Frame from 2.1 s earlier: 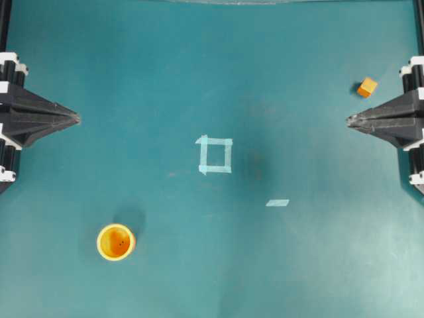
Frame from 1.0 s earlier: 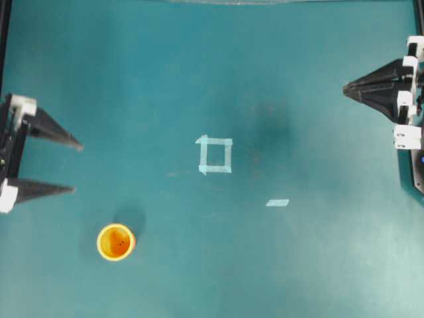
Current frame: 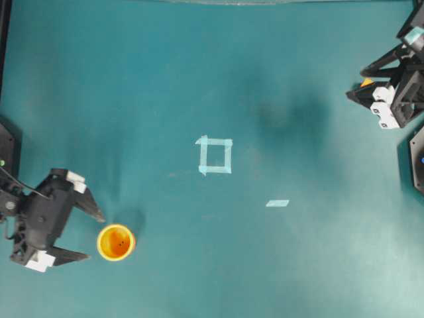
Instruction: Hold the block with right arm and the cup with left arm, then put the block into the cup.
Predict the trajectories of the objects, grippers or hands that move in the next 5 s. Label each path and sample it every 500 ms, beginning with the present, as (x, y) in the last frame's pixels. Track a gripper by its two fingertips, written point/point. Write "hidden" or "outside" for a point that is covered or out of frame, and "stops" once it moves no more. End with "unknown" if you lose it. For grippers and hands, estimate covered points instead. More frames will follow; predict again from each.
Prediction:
orange cup: (117, 242) (119, 241) (120, 239) (133, 225) (169, 198) (198, 171) (208, 166) (209, 165) (213, 161) (222, 151) (230, 141)
small orange block: (367, 87) (367, 87) (367, 87) (367, 87) (367, 87) hidden (367, 87) (367, 87) (356, 88) (327, 90) (299, 91)
robot's left gripper: (106, 216)/(86, 261) (128, 227)/(109, 269) (137, 223)/(122, 264) (145, 215)/(135, 248) (184, 186)/(177, 221) (210, 159)/(208, 194) (217, 156)/(216, 192) (217, 156)/(215, 192) (217, 156)/(215, 192) (217, 156)/(215, 192) (236, 141)/(238, 177)
robot's right gripper: (344, 98)/(366, 66) (343, 98)/(365, 66) (343, 97)/(365, 66) (356, 79)/(383, 50) (359, 92)/(386, 65) (349, 98)/(374, 70) (355, 91)/(381, 64) (354, 98)/(378, 72) (348, 95)/(368, 75) (334, 62)/(353, 42) (291, 102)/(300, 72)

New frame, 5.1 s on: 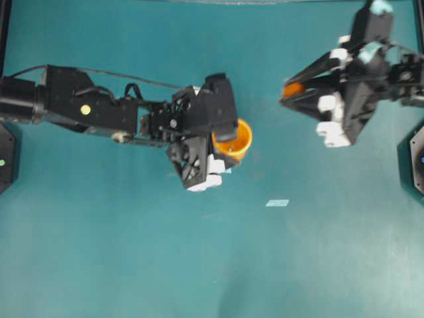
small orange block: (293, 91) (265, 106) (237, 120) (228, 139) (229, 142) (228, 144) stops
robot's left gripper: (237, 134)/(241, 169) (234, 124)/(240, 158) (232, 125)/(238, 158) (232, 131)/(238, 165) (232, 134)/(237, 169) (232, 135)/(236, 169) stops
robot's right gripper: (279, 109)/(287, 78) (212, 137)/(219, 104) (209, 144)/(216, 111) (213, 141)/(220, 109) (212, 145)/(221, 105) (213, 146)/(222, 106) (213, 146)/(222, 106) (228, 145)/(236, 105) (264, 135)/(273, 95) (288, 131)/(296, 91) (288, 131)/(296, 91)

